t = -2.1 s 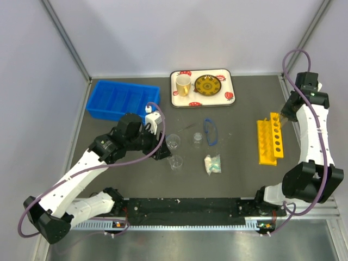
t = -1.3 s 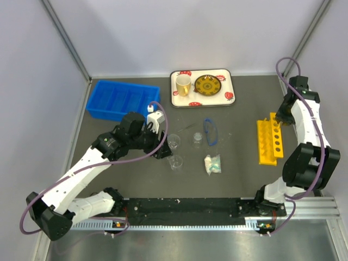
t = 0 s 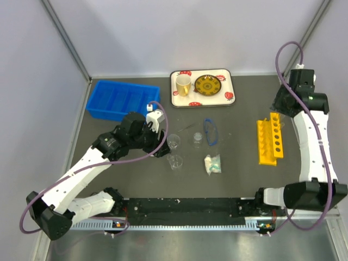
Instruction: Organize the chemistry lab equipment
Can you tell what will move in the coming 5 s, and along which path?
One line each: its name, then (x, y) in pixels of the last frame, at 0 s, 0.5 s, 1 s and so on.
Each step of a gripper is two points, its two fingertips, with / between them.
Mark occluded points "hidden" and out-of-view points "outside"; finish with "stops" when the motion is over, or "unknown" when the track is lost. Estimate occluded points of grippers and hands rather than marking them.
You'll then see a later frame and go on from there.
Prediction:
clear glass test tube: (171, 162) (171, 162) (171, 162) (171, 162) (171, 162) (171, 162) (172, 162) (173, 162) (177, 154) (181, 145) (186, 131)
robot's left gripper: (162, 146)/(171, 151) (164, 143)/(172, 146) (168, 151)/(175, 153) (165, 159)/(172, 161) (166, 160)/(173, 162) (165, 159)/(172, 161) (168, 157)/(173, 159) (170, 158)/(173, 159) (171, 151)/(174, 152) (170, 137)/(173, 138) (177, 128)/(180, 129)
robot's right gripper: (275, 108)/(285, 112) (256, 106)/(267, 108) (244, 121)/(254, 121) (241, 123)/(251, 123) (241, 124)/(251, 124) (241, 124)/(251, 124) (242, 124)/(251, 124) (243, 125)/(250, 126) (242, 126)/(250, 126) (237, 129)/(246, 129) (216, 131)/(221, 129)

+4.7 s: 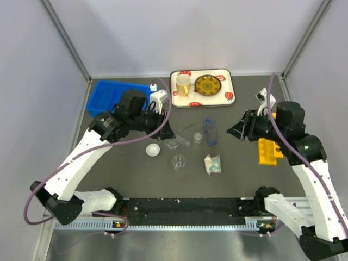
clear glass test tube: (182, 141) (190, 122) (189, 114) (187, 113) (186, 110) (185, 107) (184, 106) (184, 105) (184, 105) (186, 105) (194, 103)
robot's left gripper: (172, 134)/(175, 136) (178, 117)/(180, 118) (177, 110)/(177, 110) (173, 110)/(173, 111) (173, 106)/(173, 107) (173, 104)/(173, 105) (172, 102)/(172, 103) (172, 102)/(172, 103) (172, 101)/(172, 103) (173, 102)/(174, 106) (161, 104)/(167, 108)
robot's right gripper: (227, 130)/(235, 129) (213, 130)/(214, 127) (213, 123)/(210, 118) (214, 112)/(212, 106) (201, 110)/(199, 103) (193, 106)/(191, 101) (192, 105)/(191, 102) (192, 105)/(191, 102) (191, 104)/(190, 102) (189, 106)/(189, 104) (203, 100)/(204, 99)

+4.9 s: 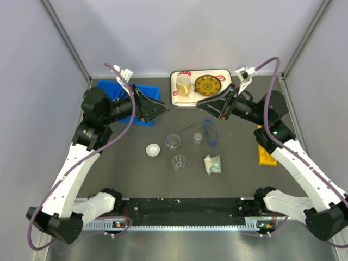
clear glass test tube: (190, 104) (224, 95) (246, 107) (261, 114) (268, 115) (269, 115) (267, 116) (266, 118) stops
robot's left gripper: (164, 103)/(170, 107) (151, 125)/(162, 129) (150, 146)/(163, 149) (152, 148)/(164, 151) stops
robot's right gripper: (197, 103)/(198, 101) (229, 93)/(233, 93) (249, 107)/(252, 108) (265, 111)/(269, 112) (271, 113)/(275, 114) (271, 111)/(274, 113) (268, 113)/(271, 115) (267, 115)/(270, 117) (266, 116)/(269, 118) (265, 116)/(270, 119) (262, 116)/(267, 119)

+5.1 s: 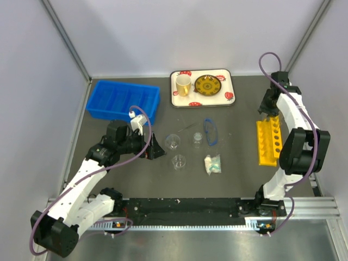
blue compartment bin: (123, 102) (123, 102) (123, 102) (123, 102) (123, 102) (123, 102) (124, 102) (123, 110) (126, 122) (137, 126) (146, 124)
robot's left gripper: (154, 150)/(166, 153) (154, 150)/(166, 153) (148, 146)/(163, 148) (139, 113)/(157, 112) (131, 98)/(147, 96) (131, 106)/(144, 104) (138, 111)/(142, 110) (139, 117)/(139, 117) (142, 123)/(142, 123) (159, 126)/(159, 126) (166, 122)/(166, 122)
robot's right gripper: (261, 114)/(267, 116) (258, 99)/(266, 101) (217, 121)/(226, 119) (209, 130)/(218, 128) (209, 131)/(219, 129) (209, 133)/(219, 130) (208, 136)/(217, 133) (207, 139)/(217, 136) (210, 141)/(220, 138) (213, 142)/(222, 139) (214, 144)/(224, 141)

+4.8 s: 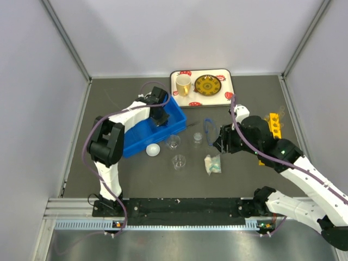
round clear glass flask: (173, 142) (173, 142) (173, 142) (173, 142) (173, 142) (173, 142) (173, 142) (173, 142) (172, 141) (172, 140) (173, 125)
robot's left gripper: (166, 124)/(166, 124) (166, 120)/(166, 120) (166, 121)/(168, 120) (160, 121)/(170, 115) (150, 112)/(165, 107) (161, 126)/(179, 129) (164, 132)/(180, 139) (168, 136)/(180, 141) (171, 137)/(176, 139) (169, 137)/(172, 139) (171, 119)/(175, 121)
robot's right gripper: (214, 143)/(223, 140) (214, 144)/(224, 141) (214, 144)/(224, 141) (214, 144)/(224, 141) (213, 145)/(223, 142) (214, 148)/(225, 145) (218, 152)/(229, 149) stops

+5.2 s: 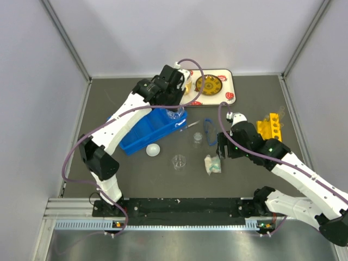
round clear glass flask: (175, 111) (170, 105) (165, 101) (166, 104) (166, 105) (165, 105) hidden (165, 105) stops
robot's left gripper: (172, 106)/(175, 108) (162, 98)/(166, 100) (164, 96)/(167, 97) (164, 100)/(167, 101) (161, 98)/(167, 101) (159, 96)/(167, 99) (172, 108)/(180, 112) (183, 137)/(193, 142) (191, 136)/(206, 145) (192, 134)/(207, 143) (190, 136)/(204, 145)
robot's right gripper: (218, 151)/(233, 148) (217, 151)/(237, 146) (214, 152)/(234, 147) (212, 151)/(231, 146) (211, 151)/(230, 146) (211, 151)/(230, 146) (214, 150)/(233, 145) (221, 153)/(241, 149) (222, 155)/(242, 151) stops

